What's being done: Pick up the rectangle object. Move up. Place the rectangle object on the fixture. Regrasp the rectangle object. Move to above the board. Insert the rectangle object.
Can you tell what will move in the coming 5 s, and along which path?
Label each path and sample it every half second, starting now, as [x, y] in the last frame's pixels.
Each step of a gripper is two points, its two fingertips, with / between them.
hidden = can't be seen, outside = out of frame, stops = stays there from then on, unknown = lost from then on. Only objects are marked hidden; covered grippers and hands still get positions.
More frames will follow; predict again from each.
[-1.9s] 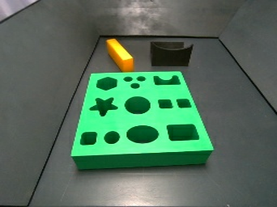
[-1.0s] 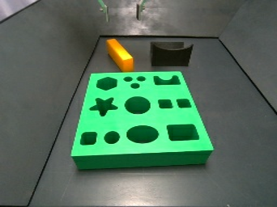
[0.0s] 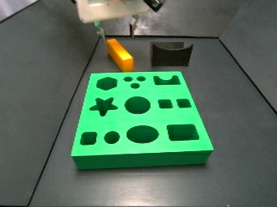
orange rectangular block: [119, 55] [119, 55] [117, 55] [115, 55] [114, 54] [112, 47] [112, 33] [110, 15] [111, 4] [125, 10] [142, 16]
gripper: [131, 37]/[107, 42] [131, 52]/[107, 57] [122, 58]/[112, 60] [122, 57]/[112, 59] [119, 57]/[108, 59] [119, 49]/[108, 51] [118, 35]/[107, 37] [117, 18]/[105, 20] [119, 9]/[106, 10] [135, 16]/[122, 16] [150, 20]/[138, 20]

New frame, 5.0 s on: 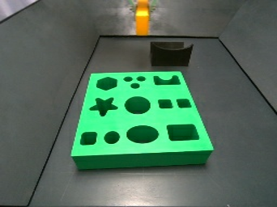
orange rectangular block: [142, 16] [162, 7] [175, 1] [177, 0] [175, 12] [174, 24] [174, 35] [173, 40] stops
gripper: [150, 20]/[138, 20] [167, 16]/[154, 17] [183, 6]/[169, 7] [184, 5]/[170, 6] [181, 20]/[168, 20] [179, 43]/[167, 42] [180, 43]/[168, 43] [188, 41]/[162, 40] [193, 19]/[165, 19] [200, 3]/[169, 1] outside

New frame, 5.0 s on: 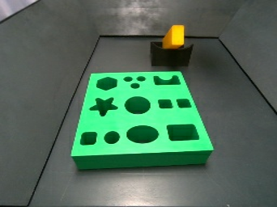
orange rectangular block: [173, 41] [173, 41] [173, 41] [173, 41] [173, 41] [173, 41] [173, 41] [173, 40] [173, 40] [177, 20] hidden
gripper: outside outside outside outside outside outside [197, 4]/[166, 4] [193, 27]/[164, 28] [183, 42]/[170, 42] [187, 21]/[174, 21] outside

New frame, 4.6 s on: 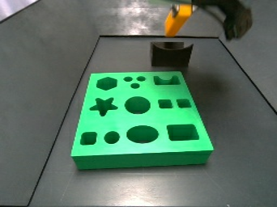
orange rectangular block: [178, 15] hidden hidden hidden [153, 0] [135, 0] [132, 1] [134, 4] [138, 7] [149, 12] [170, 18]
gripper: [188, 15]/[174, 15] outside outside outside outside outside outside outside outside outside outside

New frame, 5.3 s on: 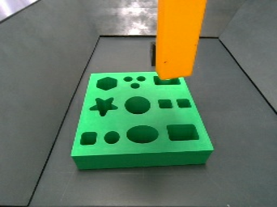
orange rectangular block: [180, 23] [184, 26] [197, 37] [210, 47] [215, 53] [214, 57] [213, 63] [209, 69] [207, 78] [207, 87] [204, 91]
gripper: outside outside [212, 17]/[201, 11] [220, 24]/[207, 15] [223, 33]/[209, 23] [219, 37]/[206, 27] [217, 48]/[204, 36] [213, 54]/[201, 41] [210, 64]/[198, 50] [211, 79]/[200, 63] [207, 82]/[197, 66]

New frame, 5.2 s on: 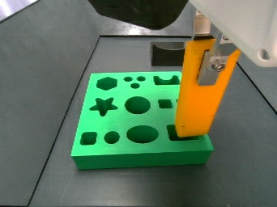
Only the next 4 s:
orange rectangular block: [202, 92] [198, 95] [194, 97] [194, 99] [194, 99] [200, 99] [194, 99] [188, 104] [185, 110]
gripper: [206, 82]/[196, 66] [202, 86]/[192, 70] [198, 90]/[189, 74] [197, 92]/[188, 75] [199, 91]/[188, 74] [203, 91]/[193, 75] [198, 91]/[190, 75] [191, 95]/[185, 78] [184, 113]/[179, 97]

